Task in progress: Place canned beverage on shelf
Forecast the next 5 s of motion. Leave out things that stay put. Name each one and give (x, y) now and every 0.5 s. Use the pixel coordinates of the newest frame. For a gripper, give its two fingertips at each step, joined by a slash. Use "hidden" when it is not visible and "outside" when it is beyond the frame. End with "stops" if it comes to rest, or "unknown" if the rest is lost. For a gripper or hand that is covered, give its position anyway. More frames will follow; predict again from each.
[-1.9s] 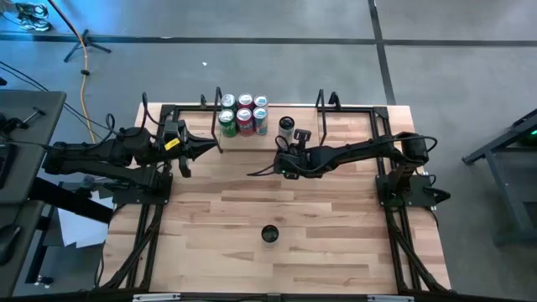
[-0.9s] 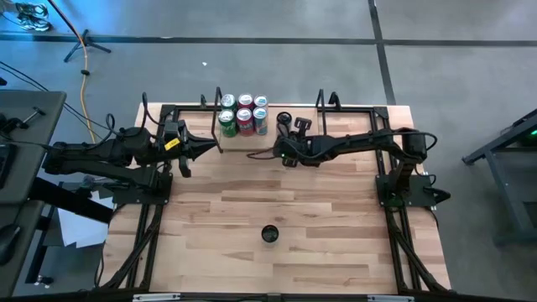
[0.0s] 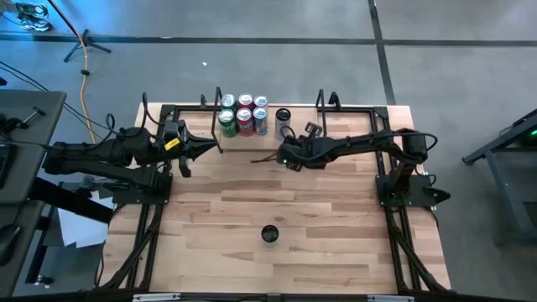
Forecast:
slim silver can with black top: (283, 124) (283, 124) (283, 124) (283, 124) (283, 124) (283, 124) (283, 124) (282, 122) (280, 117) stops
robot's right gripper: (299, 140)/(299, 140) (302, 145)/(302, 145) (294, 157)/(294, 157) (293, 154)/(293, 154) (288, 143)/(288, 143) (286, 144)/(286, 144) (285, 136)/(285, 136) (283, 128)/(283, 128) (283, 121)/(283, 121) (279, 120)/(279, 120) (292, 127)/(292, 127)

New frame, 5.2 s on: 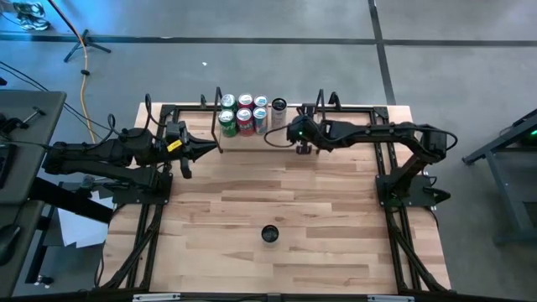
robot's right gripper: (296, 123)/(296, 123) (290, 118)/(290, 118) (285, 120)/(285, 120) (280, 116)/(280, 116) (280, 114)/(280, 114) (292, 113)/(292, 113) (312, 133)/(312, 133) (316, 144)/(316, 144) (317, 144)/(317, 144) (317, 144)/(317, 144) (316, 139)/(317, 135)

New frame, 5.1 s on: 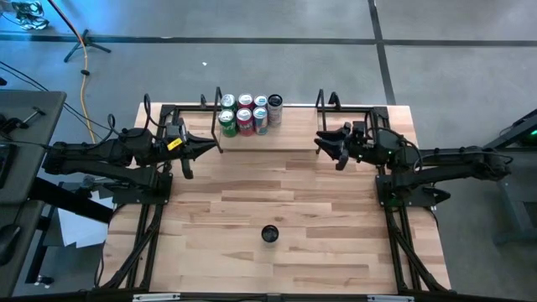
robot's right gripper: (315, 139)/(316, 133) (310, 144)/(314, 132) (311, 143)/(314, 131) (289, 172)/(286, 152) (269, 211)/(262, 187) (272, 247)/(262, 226) (276, 250)/(265, 228) (275, 247)/(263, 226) stops

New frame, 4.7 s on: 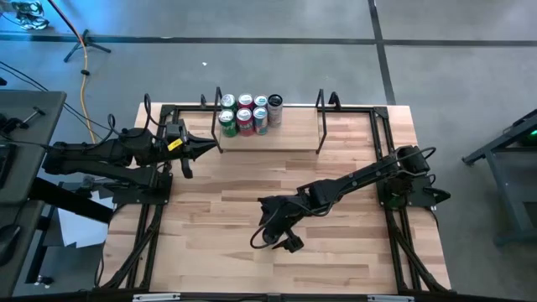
slim silver can with black top: (269, 236) (269, 236) (269, 236) (269, 236) (269, 236) (269, 236) (269, 236) (270, 234) (272, 210) (286, 173) (309, 162)
robot's right gripper: (272, 248)/(260, 226) (273, 252)/(261, 231) (273, 254)/(260, 233) (272, 253)/(260, 233) (271, 250)/(262, 236) (271, 250)/(262, 236) (271, 250)/(262, 236) (269, 248)/(261, 234) (267, 225)/(261, 209) (282, 180)/(279, 163) (311, 164)/(310, 147)

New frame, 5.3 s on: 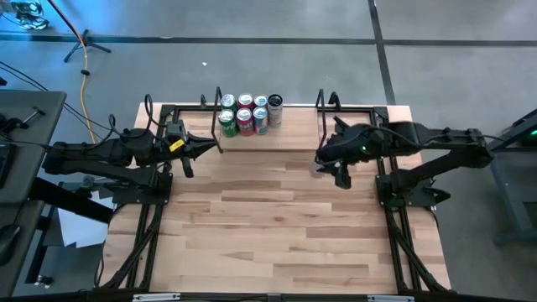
slim silver can with black top: (321, 165) (307, 172) (291, 157) (286, 155) (286, 156) (286, 160) (286, 163) stops
robot's left gripper: (215, 141)/(215, 141) (215, 141)/(215, 141) (216, 140)/(216, 140) (222, 135)/(224, 142) (237, 141)/(241, 159) (261, 150)/(266, 168) (274, 159)/(276, 178) (277, 160)/(279, 179) (277, 162)/(279, 177) stops
robot's right gripper: (317, 168)/(318, 152) (311, 175)/(313, 163) (294, 158)/(298, 145) (291, 157)/(296, 144) (291, 158)/(295, 145) (290, 162)/(294, 148) (289, 165)/(292, 152) stops

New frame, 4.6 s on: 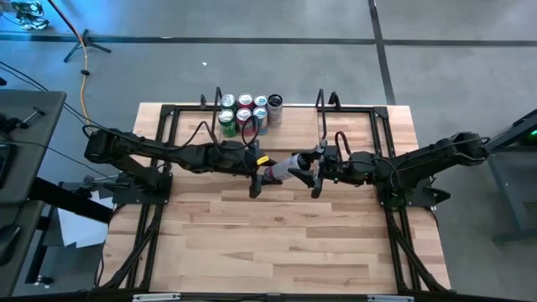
slim silver can with black top: (284, 167) (284, 167) (284, 168) (283, 169) (280, 169) (268, 157) (267, 150) (275, 141) (289, 131) (296, 125) (297, 125)
robot's left gripper: (279, 166)/(281, 177) (279, 166)/(280, 176) (279, 166)/(280, 177) (279, 166)/(280, 177) (273, 166)/(274, 176) (262, 158)/(264, 168) (256, 149)/(260, 157) (264, 148)/(271, 154) (283, 137)/(291, 142) (291, 131)/(299, 135) (289, 132)/(298, 136)
robot's right gripper: (289, 168)/(292, 154) (289, 168)/(292, 154) (289, 168)/(292, 155) (289, 169)/(291, 155) (296, 160)/(301, 141) (318, 153)/(321, 132) (311, 157)/(315, 139) (304, 159)/(308, 142) stops

